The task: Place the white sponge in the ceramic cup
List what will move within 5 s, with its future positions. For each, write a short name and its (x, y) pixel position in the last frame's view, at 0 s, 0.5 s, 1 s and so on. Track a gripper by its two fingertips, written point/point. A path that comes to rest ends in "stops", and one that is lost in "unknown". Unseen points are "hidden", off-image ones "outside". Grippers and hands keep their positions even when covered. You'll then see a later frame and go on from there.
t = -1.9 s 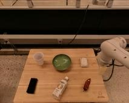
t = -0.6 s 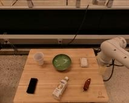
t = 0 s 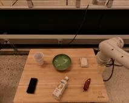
robot's right gripper: (99, 74)/(95, 60) (97, 72)/(92, 59) (96, 72)/(91, 59) (95, 72)/(90, 59) (94, 71)/(88, 60) (92, 71)/(86, 60) (91, 71)/(85, 60) (91, 70)/(85, 60) (91, 70)/(84, 60) stops

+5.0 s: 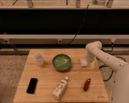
white sponge: (84, 62) (84, 62) (84, 61) (84, 61) (85, 61) (85, 61) (85, 61) (85, 61) (84, 62) (82, 61) (79, 60)
robot's right gripper: (91, 69)/(83, 60) (91, 69)/(83, 60) (91, 69)/(84, 60) (91, 69)/(84, 61) (90, 67)/(86, 62) (89, 66)/(87, 63) (88, 65)/(87, 64) (88, 64)/(87, 63) (87, 63)/(87, 62) (85, 62)/(84, 62) (82, 61)/(82, 61)

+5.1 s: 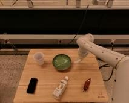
white sponge: (78, 60) (73, 59) (68, 58) (64, 56) (59, 55) (54, 54) (48, 54) (42, 55) (39, 55) stops
robot's right gripper: (81, 61)/(81, 60) (76, 59)/(76, 59) (72, 57)/(71, 57) (68, 55)/(67, 54) (64, 53)/(63, 53) (59, 53)/(58, 53) (52, 52)/(51, 52) (45, 53)/(45, 53) (43, 53)/(42, 53) stops

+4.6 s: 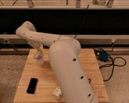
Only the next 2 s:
white sponge: (38, 55) (38, 55) (38, 56) (40, 57) (40, 59)
robot's right gripper: (42, 53)/(41, 53) (42, 53)/(41, 53) (46, 54)/(39, 53) (48, 55)/(37, 53) (48, 55)/(37, 53)

